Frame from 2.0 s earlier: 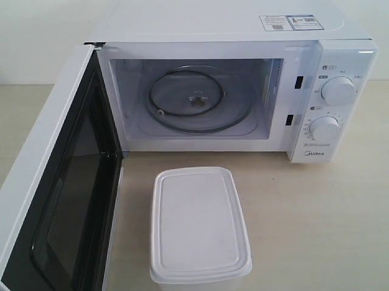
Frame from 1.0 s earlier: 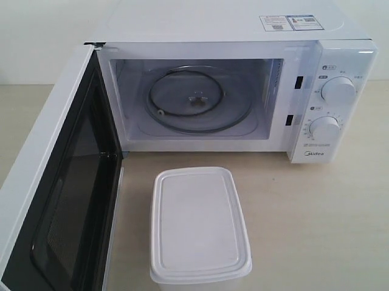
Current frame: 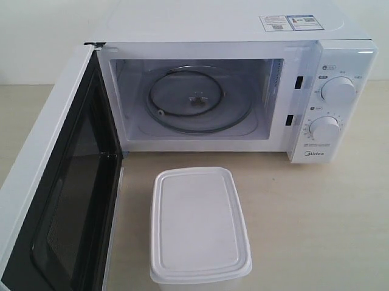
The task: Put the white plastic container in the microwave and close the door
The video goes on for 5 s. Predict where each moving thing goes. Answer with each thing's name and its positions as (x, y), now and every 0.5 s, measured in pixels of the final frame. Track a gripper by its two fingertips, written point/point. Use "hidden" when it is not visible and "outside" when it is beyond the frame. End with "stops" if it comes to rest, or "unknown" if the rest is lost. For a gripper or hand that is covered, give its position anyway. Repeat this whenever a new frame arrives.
robot's right gripper: outside outside outside outside outside (309, 123)/(309, 123) (244, 144)/(244, 144) (243, 160)/(250, 167) (240, 189)/(253, 203) (225, 199)/(239, 211) (224, 201)/(238, 211)

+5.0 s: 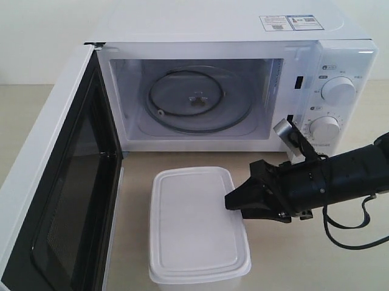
white plastic container: (198, 226) (198, 226) (186, 230) (191, 216) (197, 202) (201, 186) (196, 206) (205, 186) (204, 155) (199, 125) (197, 101)
robot's right gripper: (224, 201)/(238, 211) (226, 211)/(242, 221) (220, 220)/(226, 224) (223, 212)/(228, 215) (240, 200)/(244, 202) (250, 181)/(253, 184) (241, 203)/(246, 205) (251, 202)/(257, 206) (239, 172)/(242, 178) (216, 140)/(218, 145) (208, 112)/(209, 117)

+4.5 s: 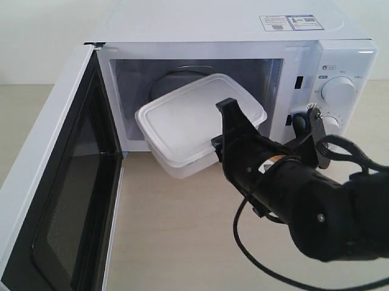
white plastic container: (199, 125) (197, 101) (194, 99) (194, 102) (194, 100) (194, 99) (194, 96) stops
robot's right gripper: (216, 140)/(218, 145) (208, 112)/(209, 117) (204, 110)/(205, 115) (199, 89)/(207, 109) (197, 121)/(202, 124) (173, 130)/(179, 130) (180, 114)/(180, 114) (196, 137)/(196, 137) (228, 175)/(228, 175) (245, 199)/(245, 199) (258, 197)/(258, 197)

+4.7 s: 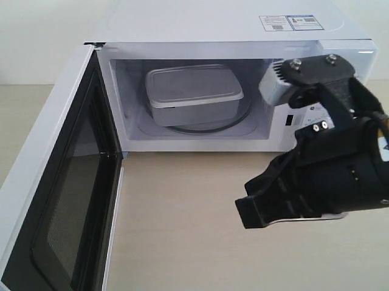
robot's right gripper: (250, 189)/(250, 189) (259, 198)/(259, 198) (256, 192)/(256, 192) (258, 196)/(258, 196) (258, 196)/(258, 196) (258, 196)/(258, 196) (327, 96)/(327, 96) outside outside outside outside

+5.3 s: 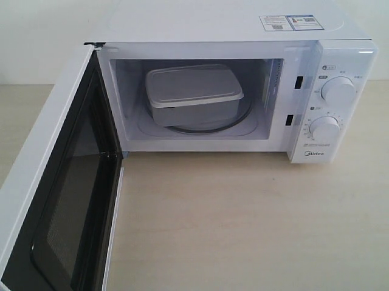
microwave door: (66, 189) (66, 189) (66, 189) (66, 189) (66, 189) (66, 189) (66, 189) (73, 190) (90, 192) (118, 191) (178, 172)
robot's left gripper: outside outside outside outside outside outside outside outside (16, 175)/(17, 177) (96, 162)/(98, 164) (137, 125)/(139, 127)

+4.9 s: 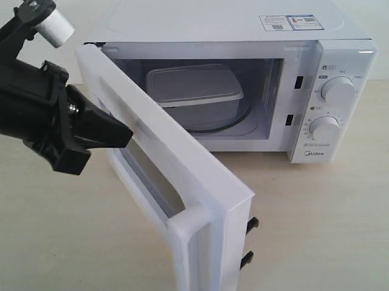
microwave door: (171, 177) (205, 150) (208, 118) (206, 114) (205, 110) (205, 110) (205, 110) (205, 110) (205, 110) (203, 108) (202, 105)
robot's left gripper: (132, 135)/(134, 137) (161, 97)/(163, 99) (165, 94)/(167, 95) (152, 79)/(153, 80) (108, 30)/(109, 32) outside outside (53, 11)/(54, 13) (44, 3)/(45, 4) outside/(45, 1) outside
robot's right gripper: outside outside outside outside outside outside (312, 64)/(312, 64) (294, 57)/(294, 57) (264, 81)/(264, 81) (266, 71)/(266, 71) (249, 58)/(249, 58)

